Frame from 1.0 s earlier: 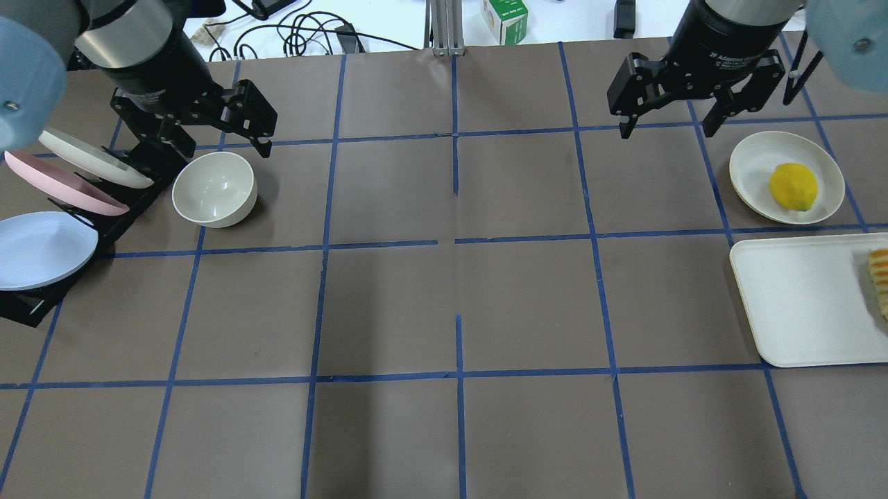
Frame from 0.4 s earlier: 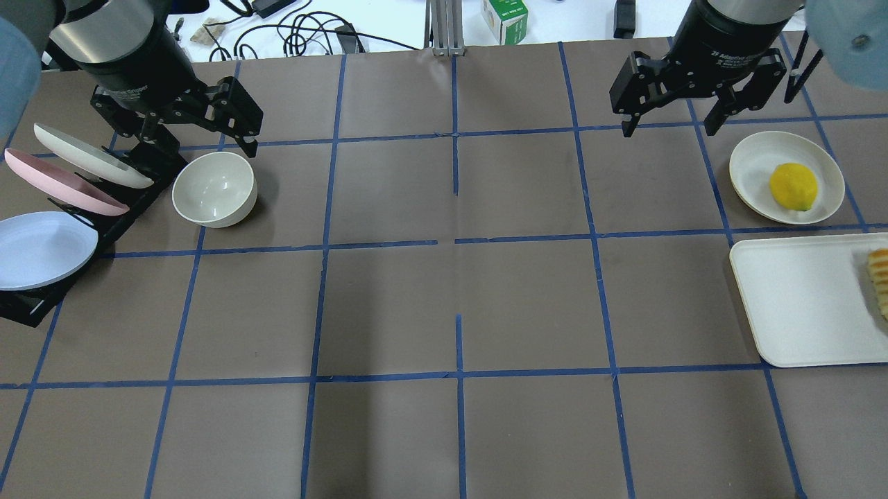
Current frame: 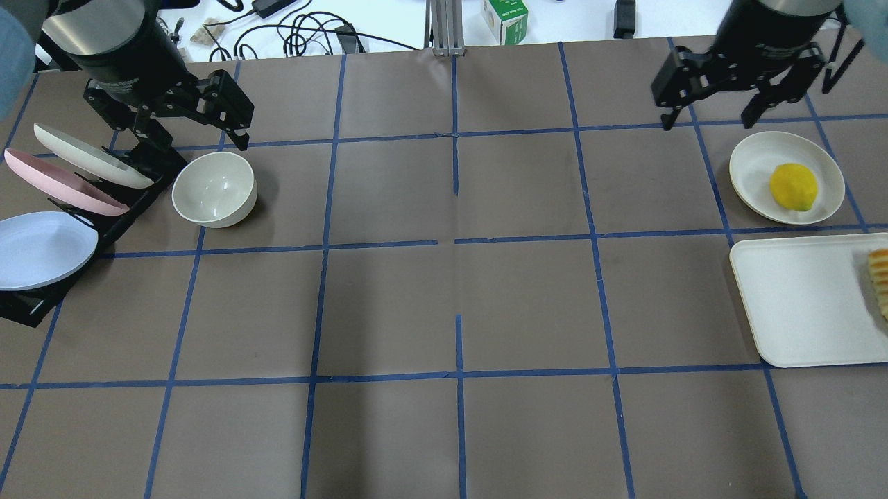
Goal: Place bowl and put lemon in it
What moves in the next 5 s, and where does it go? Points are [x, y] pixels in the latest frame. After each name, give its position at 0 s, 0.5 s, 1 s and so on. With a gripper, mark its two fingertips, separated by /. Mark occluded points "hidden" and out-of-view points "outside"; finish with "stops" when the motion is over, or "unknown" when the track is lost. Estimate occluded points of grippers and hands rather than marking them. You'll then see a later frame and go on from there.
white bowl: [215, 190] [215, 190] [215, 190] [215, 190] [215, 190] [224, 189] [229, 183] [277, 172] [389, 180] [453, 203] [452, 212]
yellow lemon: [794, 187] [794, 187] [794, 187] [794, 187] [794, 187] [794, 187] [802, 176] [831, 156] [863, 143] [849, 139] [770, 129]
robot's left gripper: [172, 145]/[240, 143] [139, 163]/[193, 162] [154, 186]/[200, 186] [165, 189]/[210, 189] [176, 196]/[212, 195] [200, 197]/[203, 197] [195, 189]/[195, 189] [237, 179]/[237, 179] [368, 186]/[368, 186] [418, 219]/[418, 219] [419, 219]/[419, 219]
robot's right gripper: [700, 122]/[773, 121] [846, 124]/outside [854, 141]/outside [808, 173]/[859, 169] [780, 188]/[826, 186] [773, 190]/[814, 187] [774, 187]/[801, 184] [800, 158]/[832, 154] [847, 142]/[886, 138] [825, 139]/[867, 135] [738, 130]/[782, 128]

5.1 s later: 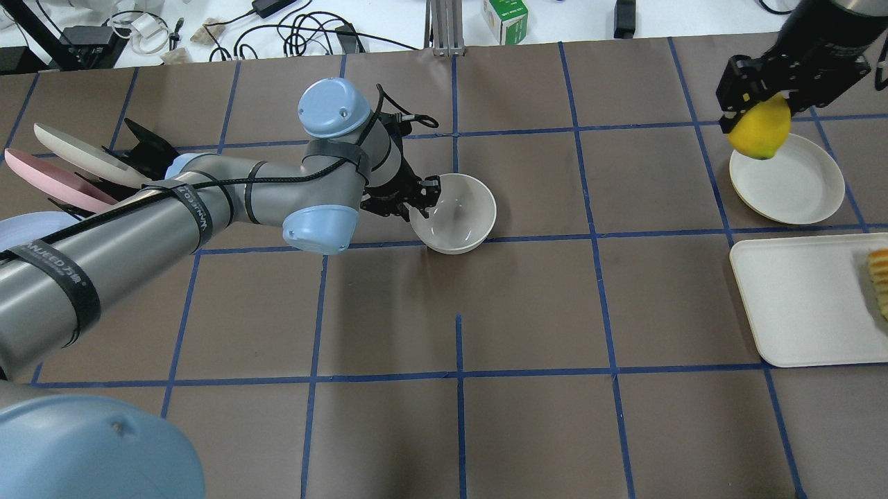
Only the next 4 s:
yellow lemon: [759, 128] [656, 133] [578, 146] [507, 185] [448, 218] stops
robot's left gripper: [416, 216]/[421, 215] [345, 175]/[395, 169] [230, 142]/[295, 140] [188, 161]/[257, 158] [184, 163]/[253, 161] [178, 160]/[248, 158] stops
robot's right gripper: [724, 129]/[768, 128] [623, 134]/[667, 137] [534, 150]/[575, 153] [449, 194]/[483, 194] [433, 218]/[464, 216] [431, 214]/[472, 211] [439, 185]/[498, 182] [512, 175]/[586, 174] [599, 139]/[676, 141]

